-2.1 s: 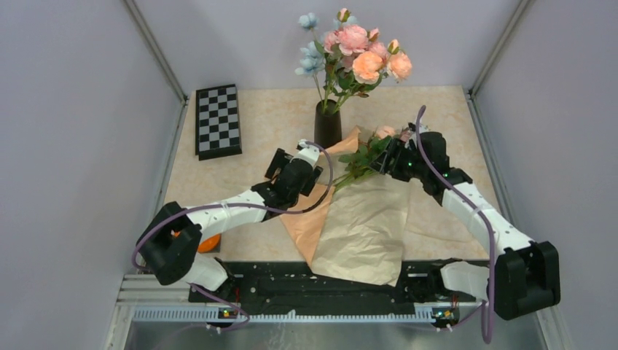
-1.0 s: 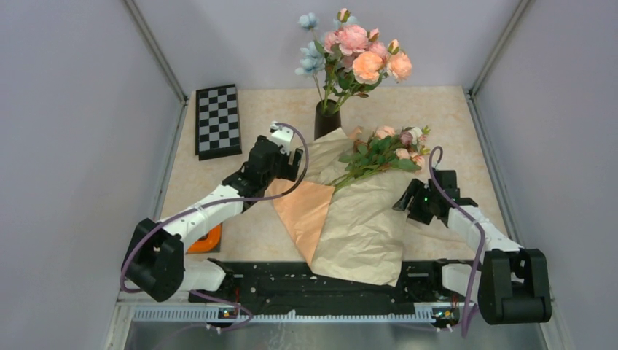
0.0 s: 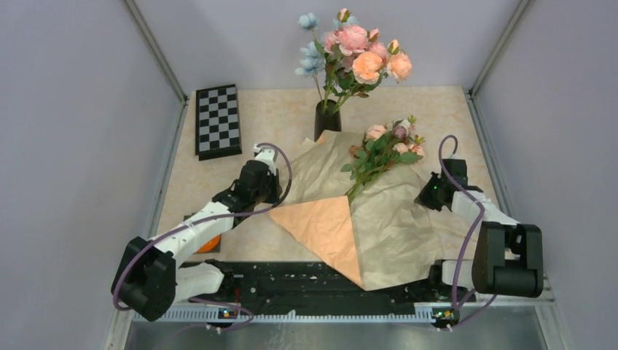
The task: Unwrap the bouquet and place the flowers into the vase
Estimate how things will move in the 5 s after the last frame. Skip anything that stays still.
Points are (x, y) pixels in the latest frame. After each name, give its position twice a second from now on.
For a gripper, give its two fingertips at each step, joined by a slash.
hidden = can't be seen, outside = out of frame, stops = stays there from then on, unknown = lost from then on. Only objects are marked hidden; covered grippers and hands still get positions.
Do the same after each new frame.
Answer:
robot's left gripper: (281, 190)/(281, 190) (273, 215)/(280, 213) (266, 181)/(290, 177) (325, 190)/(345, 190) (321, 182)/(341, 181) (298, 181)/(318, 177) (281, 181)/(301, 176) (273, 172)/(295, 167) (256, 201)/(279, 192) (272, 201)/(272, 201) (271, 193)/(271, 193)
robot's right gripper: (417, 200)/(417, 200) (418, 197)/(423, 200) (416, 180)/(430, 186) (378, 189)/(388, 192) (375, 200)/(383, 203) (375, 202)/(384, 205) (372, 205)/(380, 208) (356, 217)/(365, 219) (340, 233)/(344, 232) (320, 240)/(320, 240) (285, 264)/(287, 261)

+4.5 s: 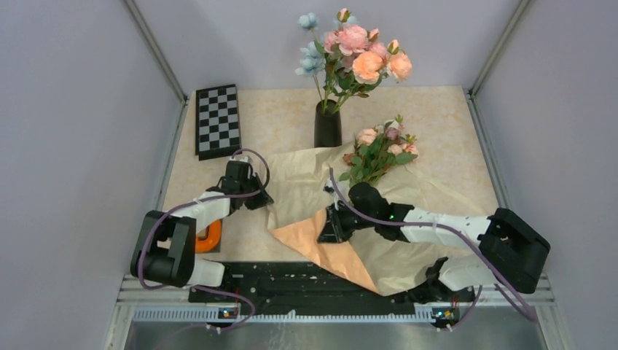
beige and peach wrapping paper: (362, 216) (357, 217) (350, 222) (345, 225) stops
robot's left gripper: (272, 201)/(272, 201) (271, 193)/(271, 193) (270, 191)/(270, 191) (269, 189)/(269, 189) (251, 185)/(271, 177) (274, 221)/(295, 219) (277, 236)/(297, 233) (277, 220)/(299, 221) (267, 178)/(292, 182) (254, 176)/(279, 179) (253, 175)/(279, 178)
robot's right gripper: (317, 240)/(318, 240) (284, 269)/(287, 264) (290, 298)/(293, 285) (292, 335)/(297, 320) (288, 302)/(294, 289) (314, 289)/(319, 283) (311, 293)/(320, 284) (330, 227)/(343, 222) (359, 189)/(371, 193) (355, 182)/(363, 187) (352, 183)/(359, 188)

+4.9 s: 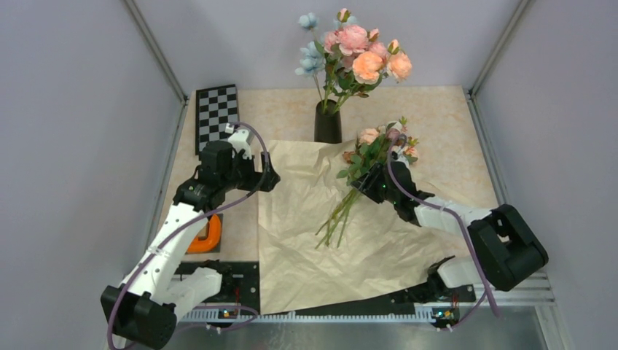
mauve rose stem: (370, 171) (370, 167) (370, 163) (375, 154) (373, 147) (349, 148) (325, 149) (303, 138) (284, 112) (280, 85) (296, 56)
robot's left gripper: (253, 175)/(279, 178) (253, 175)/(279, 178) (253, 175)/(278, 178) (254, 175)/(279, 179) (290, 179)/(311, 192) (318, 164)/(333, 174) (323, 171)/(328, 174) (324, 173)/(324, 173) (307, 149)/(307, 149) (291, 99)/(291, 99) (306, 55)/(306, 55)
robot's right gripper: (352, 183)/(360, 188) (351, 184)/(355, 187) (358, 178)/(359, 179) (363, 172)/(363, 172) (365, 168)/(365, 168) (324, 190)/(324, 190) (315, 188)/(315, 188) (312, 191)/(317, 186) (343, 158)/(362, 153) (381, 143)/(402, 144) (382, 143)/(403, 145)

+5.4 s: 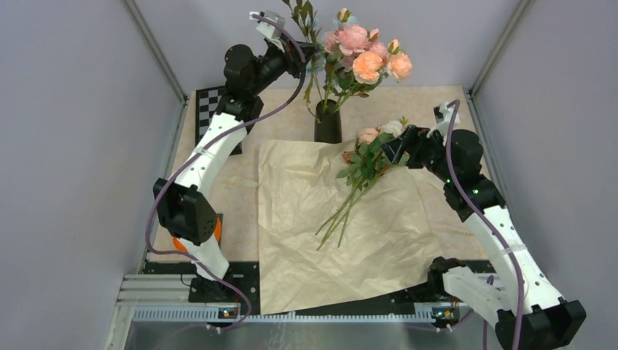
robot's left gripper: (317, 45)/(317, 45) (317, 33)/(317, 33) (318, 38)/(318, 38) (319, 50)/(319, 50) (325, 51)/(325, 51) (325, 56)/(325, 56) (325, 55)/(325, 55) (327, 54)/(327, 54) (325, 58)/(325, 58) (316, 65)/(316, 65) (311, 62)/(311, 62)
robot's right gripper: (382, 144)/(403, 145) (380, 146)/(400, 147) (379, 147)/(399, 148) (379, 149)/(398, 149) (378, 152)/(397, 153) (376, 155)/(393, 157) (376, 155)/(393, 157) (374, 158)/(390, 160) (373, 158)/(388, 161) (373, 161)/(389, 161) (377, 152)/(395, 148)

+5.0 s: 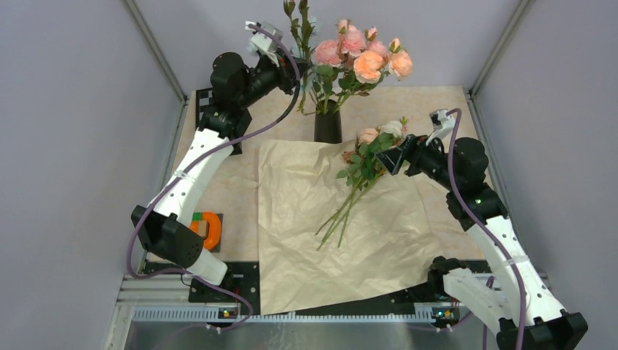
mauve rose stem: (303, 49) (299, 52) (296, 56) (310, 93) (320, 120) (319, 123) (349, 98) (363, 75) (350, 67) (347, 71) (343, 78)
robot's left gripper: (311, 62)/(311, 62) (307, 62)/(307, 62) (304, 71)/(304, 71) (321, 128)/(321, 128) (324, 143)/(324, 143) (323, 147)/(323, 147) (298, 126)/(312, 146) (233, 124)/(261, 131) (224, 129)/(253, 133) stops
robot's right gripper: (377, 152)/(395, 148) (379, 153)/(397, 148) (374, 145)/(389, 137) (338, 123)/(345, 108) (313, 126)/(317, 114) (308, 126)/(309, 122) (335, 115)/(335, 115) (341, 73)/(341, 72) (330, 59)/(331, 59) (328, 66)/(328, 66) (330, 75)/(330, 75)

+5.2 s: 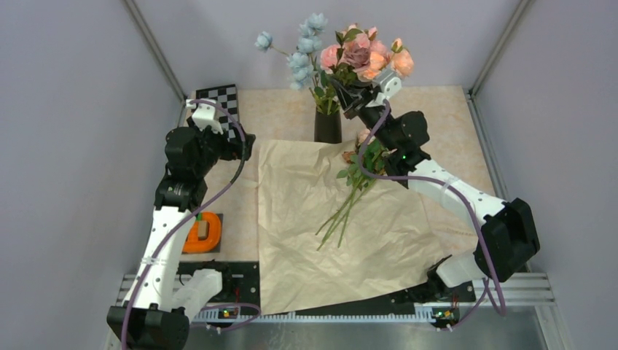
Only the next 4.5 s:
mauve rose stem: (343, 79) (338, 82) (332, 79) (329, 72) (324, 67) (322, 66) (323, 65) (326, 63) (324, 67) (320, 75)
robot's right gripper: (331, 76)/(332, 76) (332, 84)/(333, 83) (326, 82)/(326, 81) (322, 76)/(322, 76) (322, 70)/(323, 70) (319, 69)/(319, 69) (320, 69)/(320, 69) (327, 66)/(327, 66) (326, 67)/(326, 67) (318, 77)/(318, 76)

